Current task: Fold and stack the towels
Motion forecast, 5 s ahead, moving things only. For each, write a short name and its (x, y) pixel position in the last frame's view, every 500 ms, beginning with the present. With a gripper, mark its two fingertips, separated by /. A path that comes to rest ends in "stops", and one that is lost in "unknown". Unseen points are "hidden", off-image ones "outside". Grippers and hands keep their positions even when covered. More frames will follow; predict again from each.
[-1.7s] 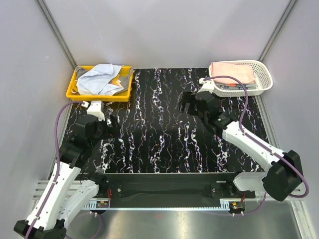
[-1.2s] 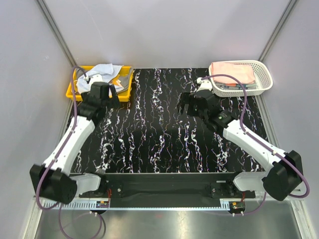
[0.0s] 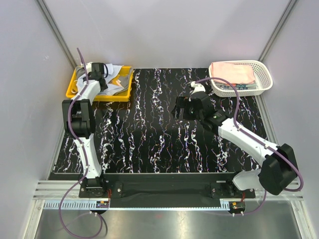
pale blue towel: (98, 80) (98, 80) (98, 80) (98, 80) (99, 80) (102, 81) (129, 101) (159, 123) (167, 132) stops
robot's left gripper: (93, 92)/(100, 89) (95, 92)/(100, 90) (98, 92)/(98, 92) (94, 94)/(101, 91) (98, 92)/(98, 92) (99, 81)/(99, 81) (120, 64)/(120, 64) (163, 130)/(163, 130) (160, 132)/(167, 132) (154, 101)/(160, 100) (156, 106)/(163, 107)
robot's right gripper: (173, 112)/(188, 112) (171, 113)/(186, 113) (171, 114)/(186, 114) (171, 114)/(186, 114) (171, 115)/(185, 114) (170, 115)/(185, 115) (173, 108)/(189, 108) (186, 107)/(203, 109) (183, 117)/(198, 118) (176, 115)/(188, 117) (172, 120)/(184, 121)

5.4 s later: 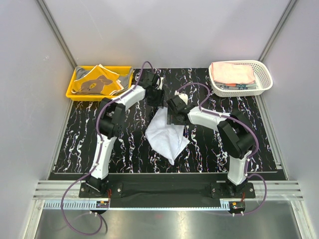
pale blue towel: (166, 133) (165, 133) (165, 133) (164, 133) (164, 132) (170, 130) (170, 129) (170, 129) (170, 129) (170, 129) (171, 126)
robot's left gripper: (157, 107)/(163, 107) (161, 107)/(161, 107) (150, 108)/(150, 108) (150, 109)/(150, 109) (149, 109)/(149, 109) (149, 109)/(149, 109) (148, 110)/(152, 109) (148, 108)/(154, 108) (149, 109)/(153, 109) (151, 109)/(151, 109) (150, 106)/(150, 106)
robot's right gripper: (171, 122)/(182, 123) (175, 122)/(183, 122) (187, 119)/(195, 120) (165, 115)/(179, 114) (170, 121)/(184, 119) (182, 118)/(196, 117) (184, 112)/(196, 112) (184, 113)/(193, 113) (184, 110)/(192, 111) (186, 110)/(188, 110) (188, 110)/(188, 110)

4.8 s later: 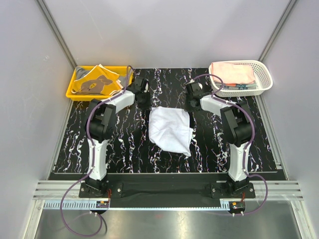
pale blue towel: (170, 129) (172, 118) (175, 106) (175, 100) (171, 108) (167, 118) (167, 119) (167, 125) (167, 130) (166, 132) (166, 133)
robot's left gripper: (151, 109)/(151, 109) (148, 92)/(148, 92) (153, 94)/(153, 94) (142, 81)/(142, 81) (146, 61)/(146, 61) (149, 80)/(149, 80) (147, 84)/(147, 84) (148, 97)/(148, 97) (146, 112)/(146, 112) (146, 119)/(146, 119) (144, 124)/(144, 124)
robot's right gripper: (187, 111)/(187, 111) (192, 95)/(192, 95) (193, 82)/(193, 82) (210, 67)/(210, 67) (198, 61)/(198, 61) (190, 80)/(190, 80) (190, 82)/(190, 82) (190, 96)/(190, 96) (189, 111)/(189, 111) (189, 118)/(189, 118) (187, 123)/(187, 123)

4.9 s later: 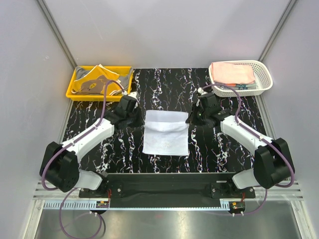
robot's left gripper: (144, 123)/(144, 123) (143, 127)/(143, 127) (143, 127)/(143, 127) (142, 128)/(142, 128) (142, 128)/(142, 128) (142, 136)/(142, 136) (144, 140)/(144, 140) (142, 142)/(143, 142) (145, 129)/(148, 129) (146, 117)/(149, 117) (144, 117)/(147, 116)
robot's right gripper: (187, 122)/(187, 122) (188, 125)/(188, 125) (188, 125)/(188, 125) (188, 125)/(188, 125) (188, 125)/(188, 125) (188, 133)/(188, 133) (187, 139)/(187, 139) (185, 138)/(188, 139) (186, 132)/(190, 132) (185, 117)/(190, 117) (188, 116)/(193, 117)

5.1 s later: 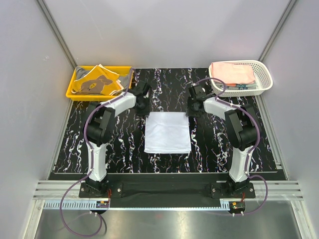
pale blue towel: (167, 133) (167, 132) (167, 132) (167, 130) (166, 128) (164, 121) (164, 128) (164, 129) (164, 131) stops
robot's left gripper: (144, 116)/(147, 116) (143, 114)/(148, 113) (145, 113)/(149, 112) (147, 112)/(148, 111) (147, 109)/(147, 109) (146, 99)/(146, 99) (144, 114)/(144, 114) (144, 121)/(144, 121) (142, 123)/(142, 123) (142, 131)/(142, 131) (139, 128)/(142, 127)
robot's right gripper: (188, 116)/(193, 116) (186, 112)/(191, 113) (185, 111)/(190, 112) (186, 111)/(187, 111) (187, 108)/(187, 108) (188, 102)/(188, 102) (187, 113)/(187, 113) (187, 124)/(187, 124) (186, 126)/(186, 126) (186, 131)/(187, 131) (186, 127)/(189, 128)

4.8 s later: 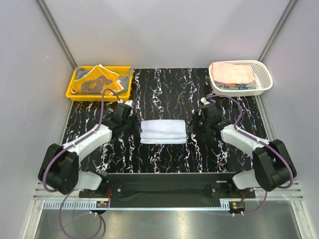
pale blue towel: (163, 132) (163, 133) (163, 134) (163, 134) (164, 135) (164, 136) (171, 126) (199, 88) (207, 75) (211, 70) (217, 64)
robot's left gripper: (138, 131)/(141, 130) (145, 131)/(148, 131) (144, 141)/(147, 140) (148, 127)/(151, 127) (167, 138)/(170, 139) (171, 142)/(173, 143) (171, 122)/(173, 122) (146, 126)/(149, 126) (138, 125)/(142, 126) stops
robot's right gripper: (187, 129)/(190, 130) (182, 132)/(184, 132) (182, 139)/(185, 139) (182, 128)/(188, 129) (181, 133)/(189, 133) (180, 133)/(183, 134) (187, 122)/(187, 122) (211, 78)/(211, 78) (224, 66)/(224, 66) (231, 64)/(231, 64) (237, 55)/(237, 55)

